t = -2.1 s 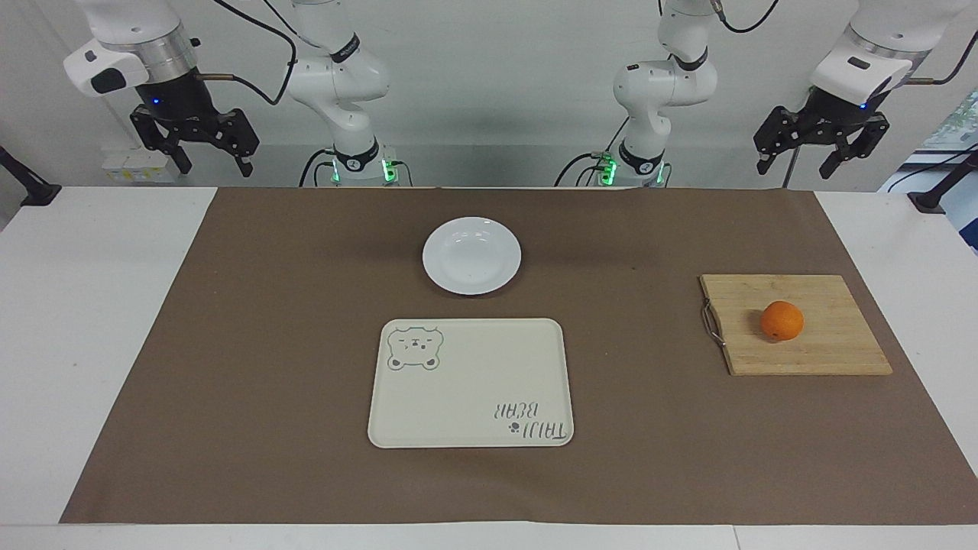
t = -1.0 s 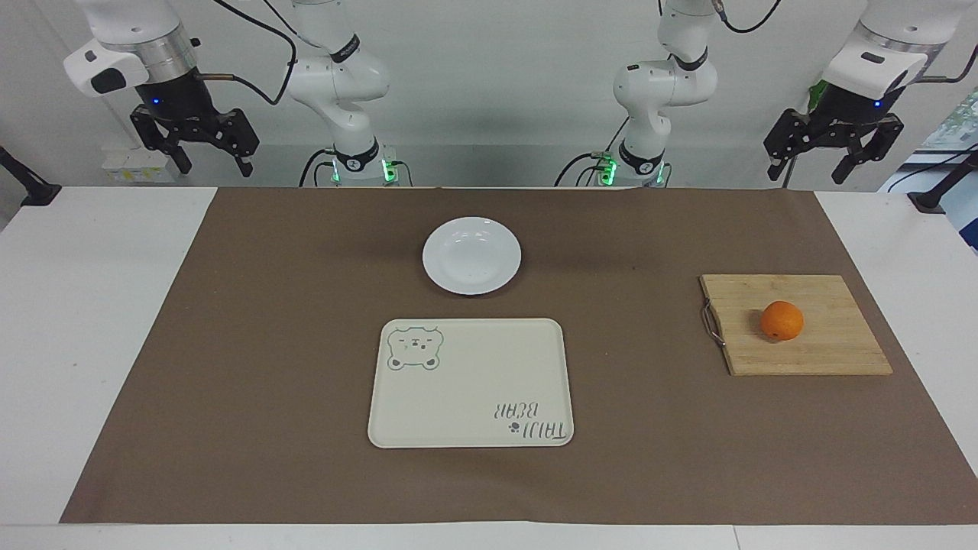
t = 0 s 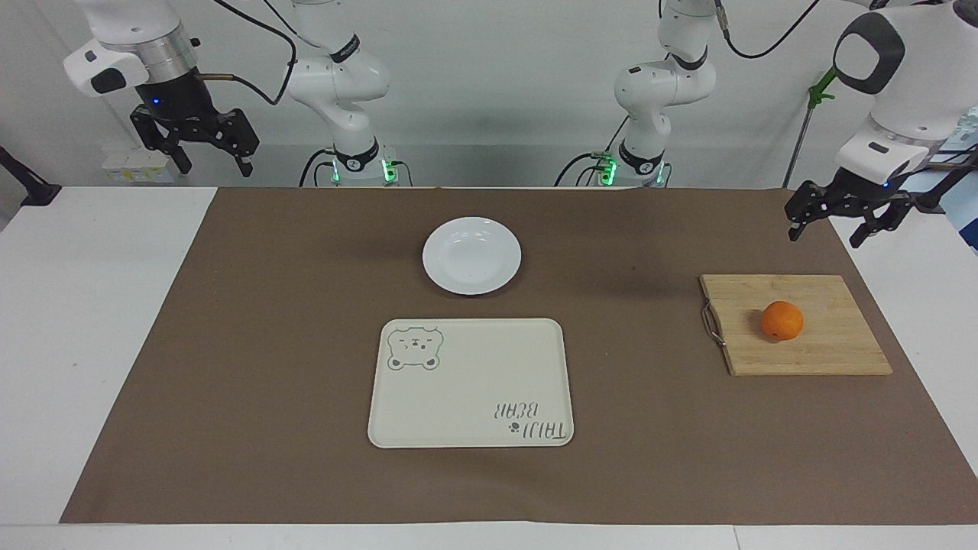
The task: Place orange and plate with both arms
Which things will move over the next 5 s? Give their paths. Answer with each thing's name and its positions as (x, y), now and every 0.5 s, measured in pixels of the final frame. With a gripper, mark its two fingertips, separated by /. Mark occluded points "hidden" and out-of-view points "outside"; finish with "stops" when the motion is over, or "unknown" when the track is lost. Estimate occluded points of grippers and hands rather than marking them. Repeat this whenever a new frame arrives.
orange: (781, 321) (781, 321) (781, 321) (779, 319) (777, 317) (756, 304) (680, 278) (585, 259) (525, 247) (481, 242) (474, 245)
robot's left gripper: (796, 237)/(853, 243) (782, 262)/(834, 276) (770, 294)/(815, 312) (758, 306)/(800, 327) (760, 309)/(795, 325) (751, 292)/(789, 309) (660, 273)/(697, 288) (560, 252)/(594, 264) (491, 228)/(523, 239) (461, 240)/(490, 252) (458, 240)/(490, 252)

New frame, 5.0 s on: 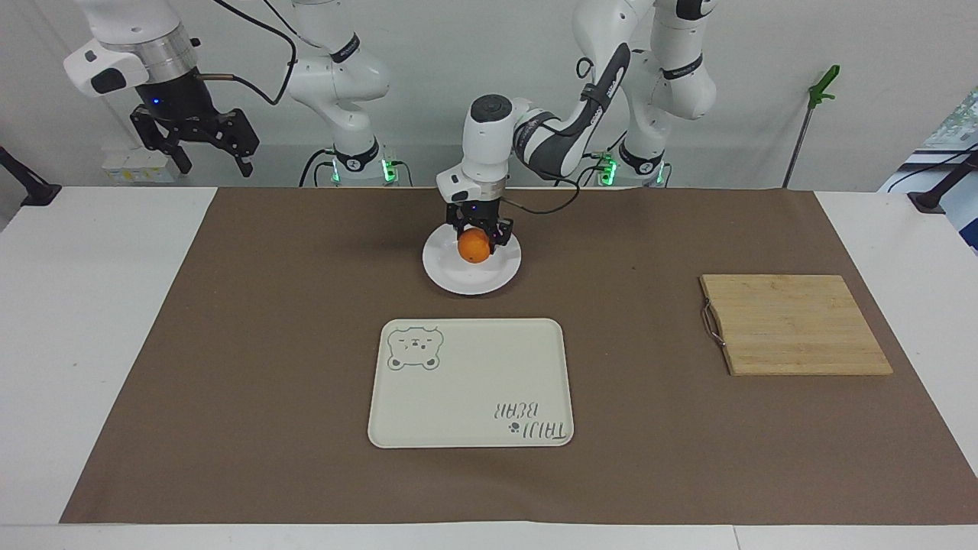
orange: (474, 244) (484, 257) stops
robot's left gripper: (459, 240)/(490, 252) (458, 240)/(494, 254) (475, 251)/(515, 263) (561, 265)/(610, 275) (665, 237)/(722, 245) (718, 182)/(776, 192) (749, 170)/(808, 178) stops
robot's right gripper: (189, 169)/(246, 173) (189, 169)/(246, 173) (189, 169)/(246, 173) (189, 169)/(246, 173) (189, 169)/(246, 173) (189, 169)/(246, 173) (190, 168)/(247, 171) (232, 202)/(283, 199) (310, 246)/(351, 238) (391, 265)/(425, 258) (425, 269)/(457, 262)

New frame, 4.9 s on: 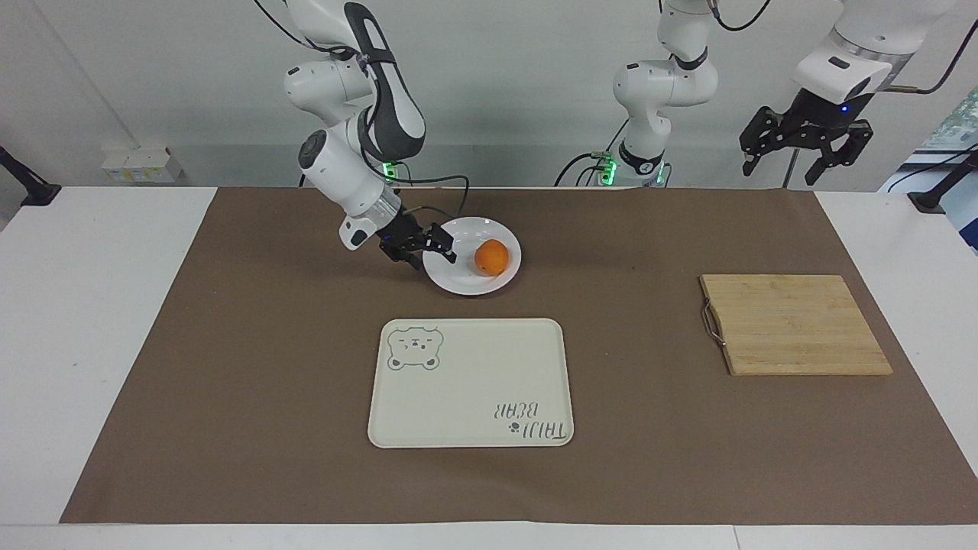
robot's right gripper: (425, 268)/(456, 262) (415, 271)/(446, 263) (417, 255)/(445, 247) (422, 251)/(447, 242) (425, 247)/(450, 239) (434, 247)/(447, 243) (440, 246)/(443, 245) (442, 249)/(444, 248) (444, 253)/(446, 252) (442, 251)/(444, 250) (431, 252)/(433, 251)

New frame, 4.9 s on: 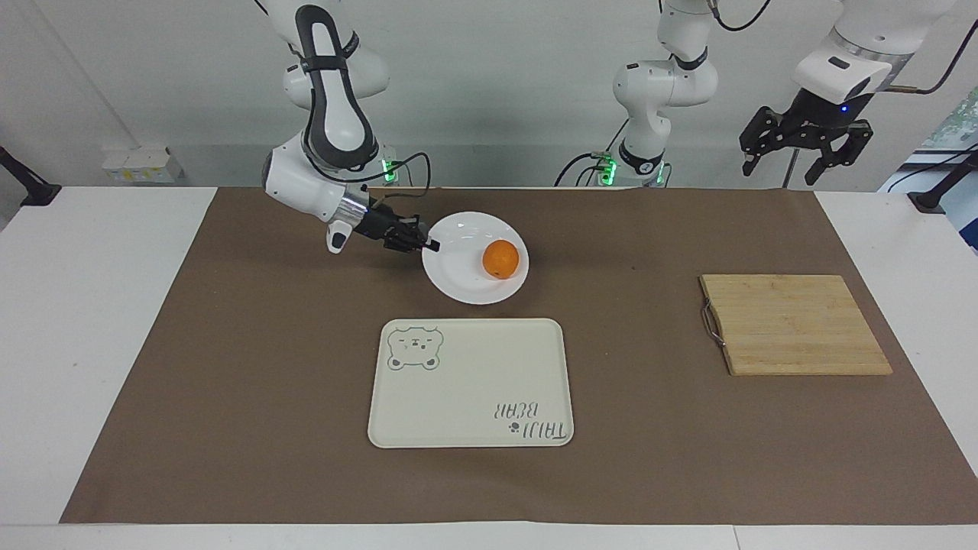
orange: (501, 258) (465, 282) (439, 329) (439, 373) (477, 395) (504, 394) (509, 386) (509, 377) stops
white plate: (475, 258) (439, 279) (410, 326) (411, 367) (452, 388) (477, 387) (483, 381) stops
robot's right gripper: (436, 250)/(438, 249) (399, 268)/(401, 267) (371, 310)/(372, 309) (375, 357)/(376, 356) (410, 371)/(412, 371) (439, 371)/(441, 370) (440, 364)/(442, 363) (439, 363)/(441, 362) (417, 365)/(435, 357) (372, 358)/(401, 348) (327, 339)/(364, 336)

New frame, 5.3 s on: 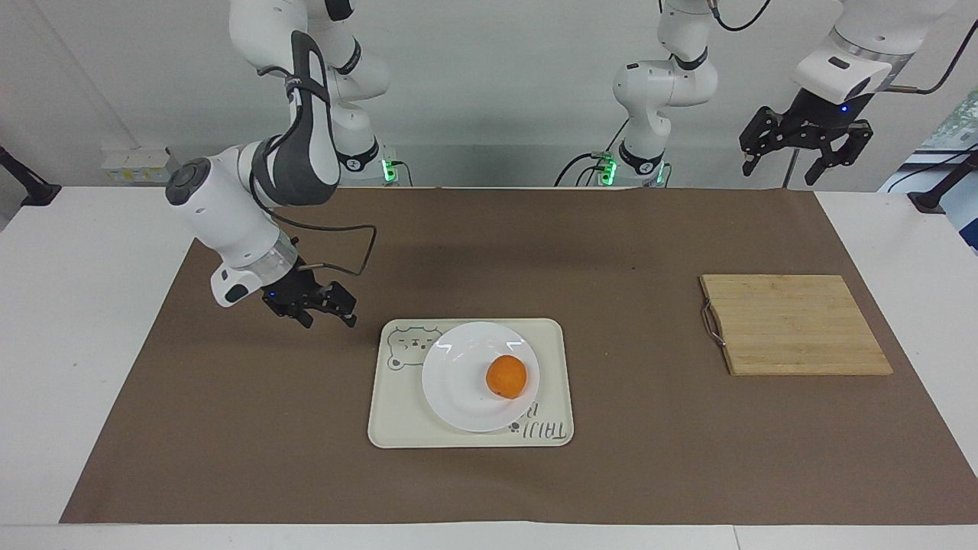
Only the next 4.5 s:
robot's right gripper: (310, 322)/(350, 322) (271, 270)/(314, 269) (246, 221)/(294, 219) (235, 224)/(285, 222) (221, 194)/(271, 193) (211, 190)/(265, 193) (209, 189)/(264, 192) (202, 177)/(256, 180) (213, 177)/(266, 177) (212, 176)/(265, 177)

